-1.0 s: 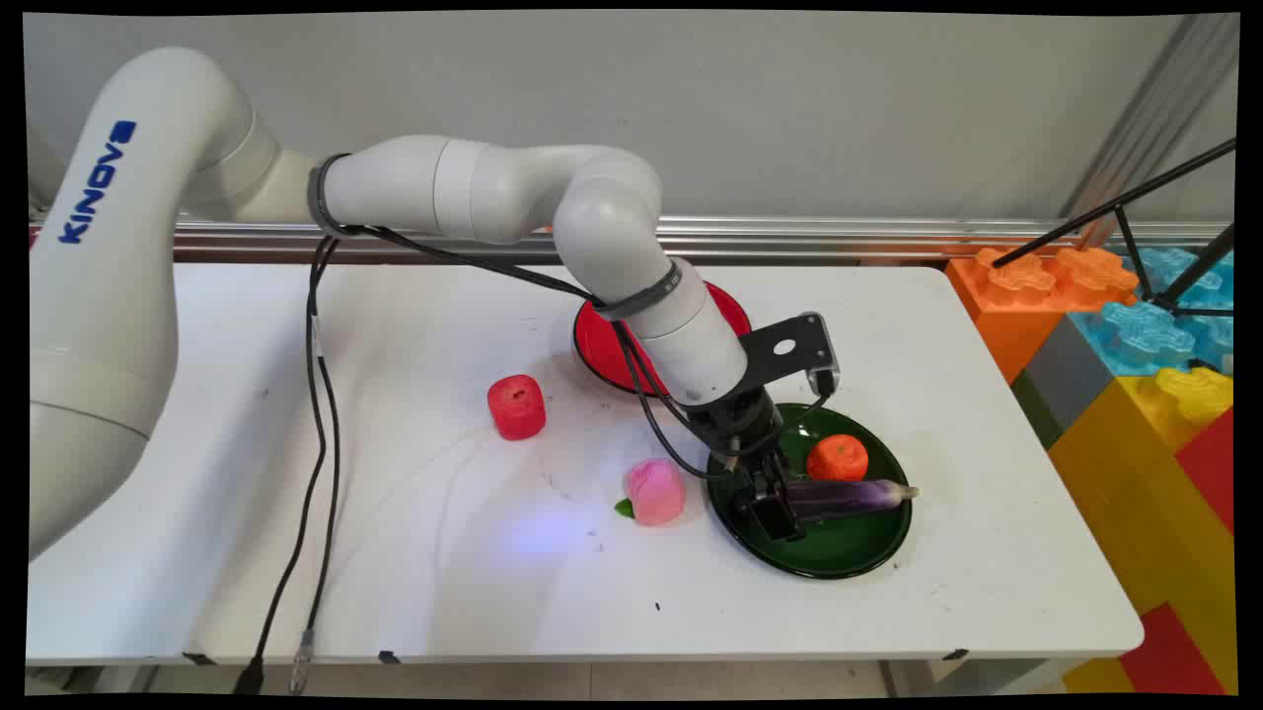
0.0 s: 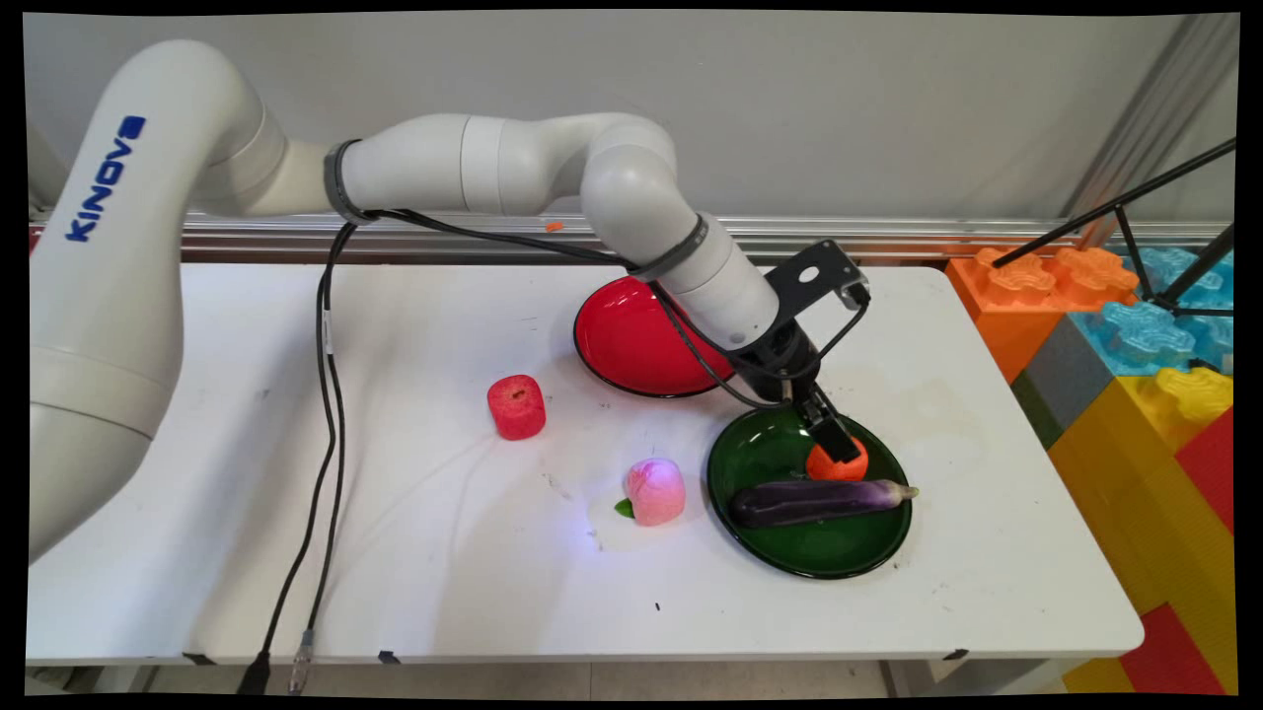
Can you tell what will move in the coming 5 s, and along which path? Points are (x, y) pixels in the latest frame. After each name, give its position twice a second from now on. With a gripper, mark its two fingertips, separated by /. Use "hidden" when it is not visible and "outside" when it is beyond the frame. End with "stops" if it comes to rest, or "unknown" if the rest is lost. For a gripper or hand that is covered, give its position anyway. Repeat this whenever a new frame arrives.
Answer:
orange toy tangerine: (837, 461) (837, 461) (837, 461) (837, 461) (837, 461) (842, 453) (847, 443) (851, 433) (826, 423) (801, 413) (730, 424)
black robot gripper: (851, 458)/(837, 428) (858, 463)/(839, 422) (860, 476)/(840, 431) (857, 476)/(840, 437) (853, 472)/(839, 441) (856, 462)/(842, 433) (860, 450)/(847, 422) (863, 439)/(849, 412) (836, 431)/(823, 403) (809, 423)/(797, 395) (733, 434)/(726, 403)

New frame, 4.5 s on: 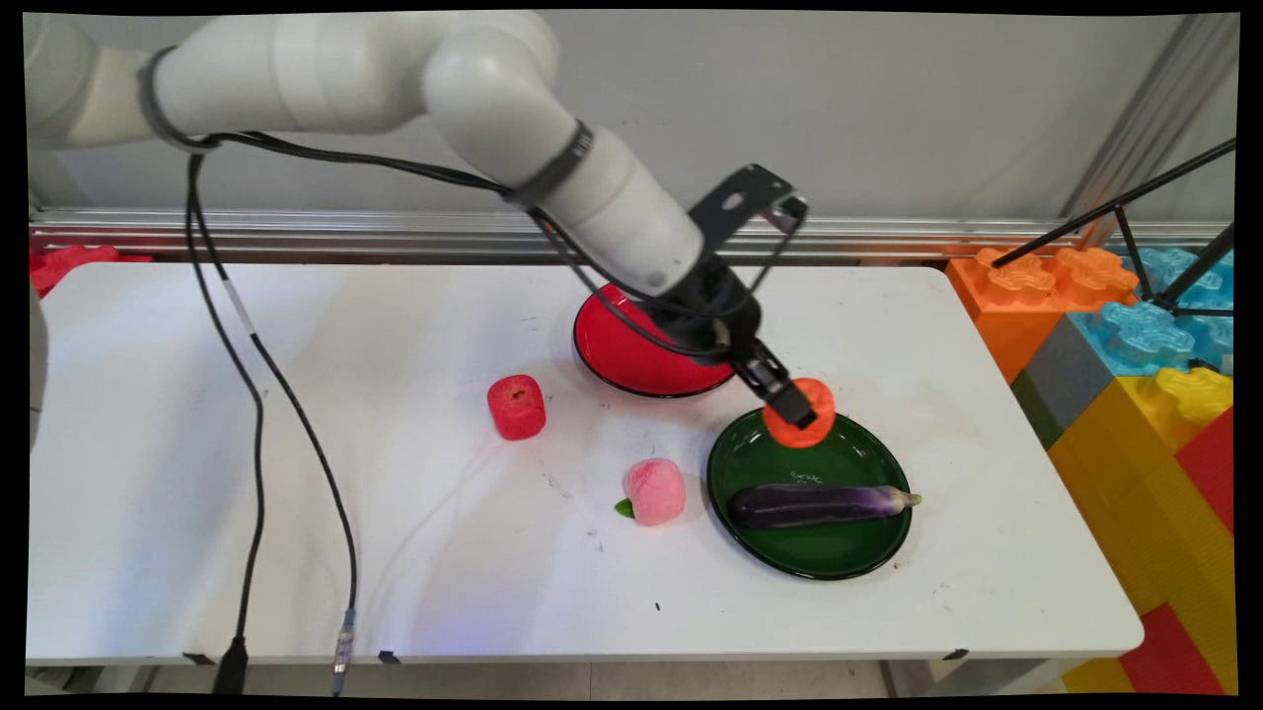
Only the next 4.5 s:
orange toy tangerine: (799, 412) (725, 425) (651, 438) (585, 451) (552, 469) (522, 491) (523, 507) (525, 515) (521, 521) (517, 523)
black robot gripper: (807, 422)/(795, 394) (728, 435)/(721, 404) (648, 447)/(647, 413) (577, 461)/(581, 424) (541, 479)/(547, 442) (510, 501)/(520, 463) (511, 517)/(521, 479) (513, 525)/(523, 488) (507, 532)/(518, 491) (493, 542)/(507, 479)

